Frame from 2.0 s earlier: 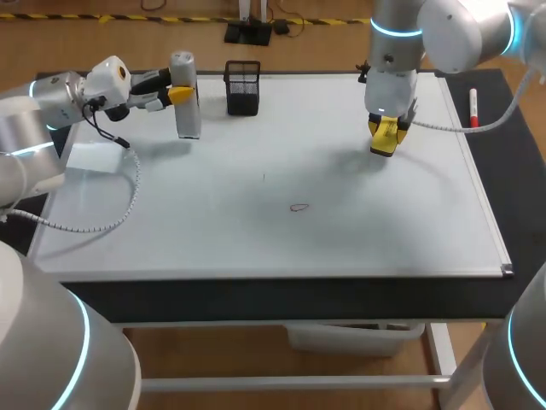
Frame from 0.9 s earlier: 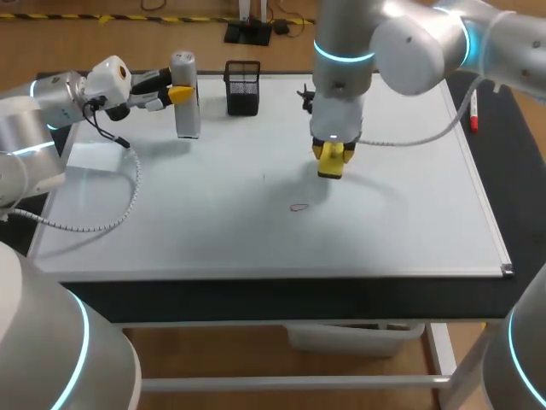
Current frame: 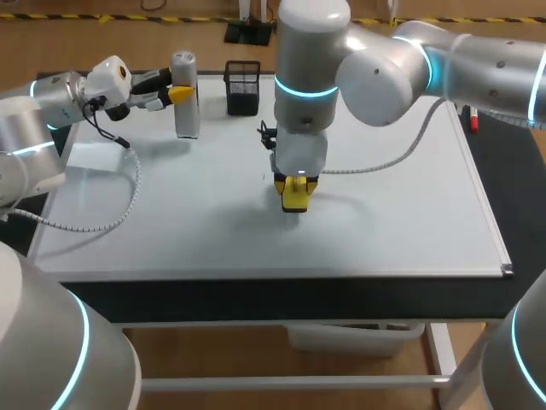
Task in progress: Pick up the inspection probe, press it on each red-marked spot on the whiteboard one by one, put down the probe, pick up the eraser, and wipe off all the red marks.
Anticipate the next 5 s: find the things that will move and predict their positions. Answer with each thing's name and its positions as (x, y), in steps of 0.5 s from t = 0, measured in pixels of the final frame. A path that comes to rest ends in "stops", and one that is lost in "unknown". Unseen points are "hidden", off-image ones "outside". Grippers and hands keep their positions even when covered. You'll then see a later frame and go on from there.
yellow whiteboard eraser: (295, 190) (288, 198) (286, 201) (292, 200) (301, 193) (310, 182) (319, 171) (323, 156) (326, 140) (330, 124) (320, 109)
robot's right gripper: (296, 190) (288, 198) (287, 201) (293, 201) (305, 201) (314, 198) (321, 173) (323, 167) (329, 149) (333, 124) (321, 109)

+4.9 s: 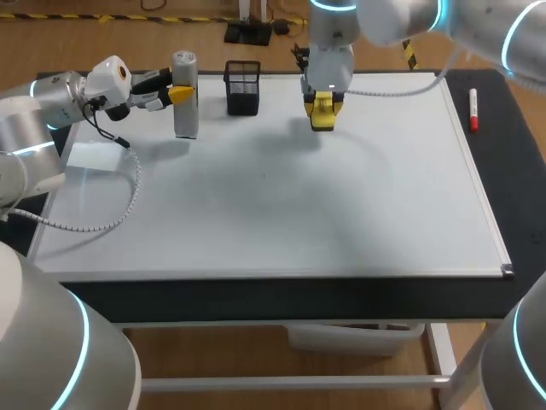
yellow whiteboard eraser: (322, 111) (312, 100) (304, 97) (304, 99) stops
robot's right gripper: (323, 112) (313, 101) (305, 98) (305, 100) (306, 101) (307, 102) (309, 97) (330, 81) (352, 67) (363, 56) (368, 44)

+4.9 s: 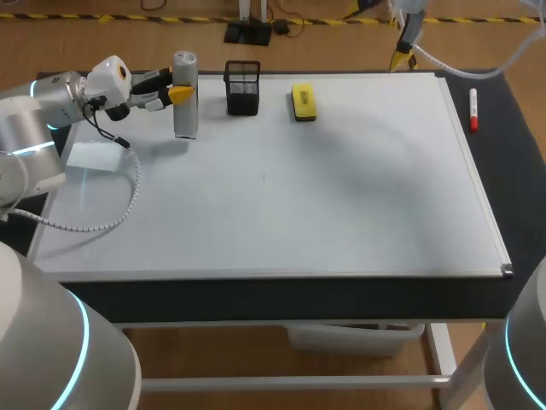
gray inspection probe: (186, 95) (186, 95) (186, 95) (185, 91) (185, 63) (200, 39) (217, 25) (227, 24) (237, 27) (241, 32) (242, 39)
robot's left gripper: (186, 78) (186, 78) (186, 78) (186, 74) (186, 46) (201, 21) (220, 9) (228, 9) (237, 10) (242, 15) (244, 22)

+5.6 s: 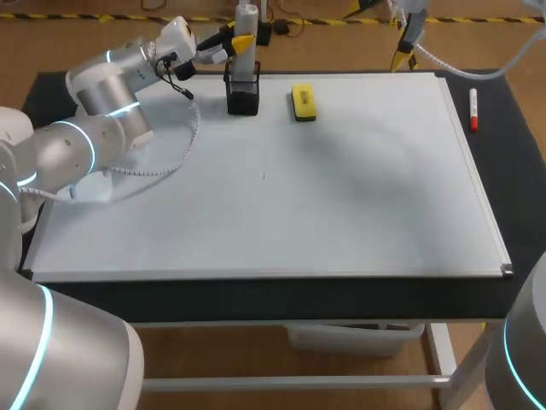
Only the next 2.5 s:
gray inspection probe: (244, 48) (243, 55) (245, 60) (243, 65) stops
robot's left gripper: (246, 31) (245, 38) (246, 42) (245, 45) (243, 48) (236, 50)

